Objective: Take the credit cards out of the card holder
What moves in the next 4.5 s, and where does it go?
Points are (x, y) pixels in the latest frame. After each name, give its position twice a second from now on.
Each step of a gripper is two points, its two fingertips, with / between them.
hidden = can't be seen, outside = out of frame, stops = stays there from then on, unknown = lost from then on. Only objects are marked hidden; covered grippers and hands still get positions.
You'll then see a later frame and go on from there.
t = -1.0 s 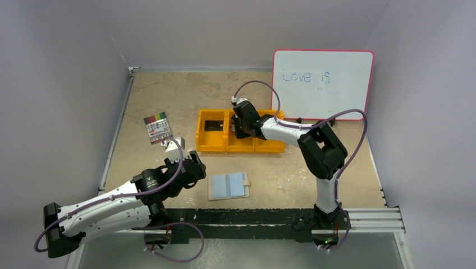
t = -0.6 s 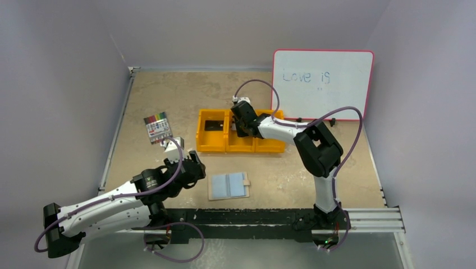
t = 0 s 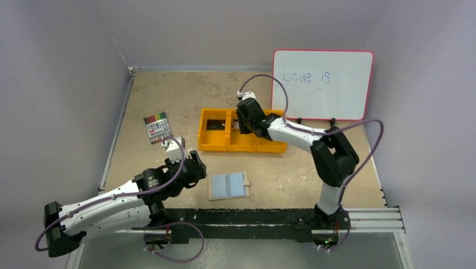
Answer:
robot's left gripper: (190, 170)/(204, 166) (197, 180)/(208, 176) (198, 185)/(208, 181) (206, 185)/(213, 181) (211, 183)/(212, 182) (201, 174)/(212, 170) (173, 149)/(189, 140) (149, 138)/(169, 127) (162, 136)/(184, 127) (160, 137)/(183, 128)
robot's right gripper: (242, 127)/(246, 126) (231, 162)/(236, 161) (217, 185)/(225, 183) (219, 184)/(220, 184) (218, 184)/(221, 184) (230, 164)/(243, 164) (263, 147)/(282, 151) (275, 140)/(298, 145) (295, 124)/(320, 129) (305, 105)/(330, 111)

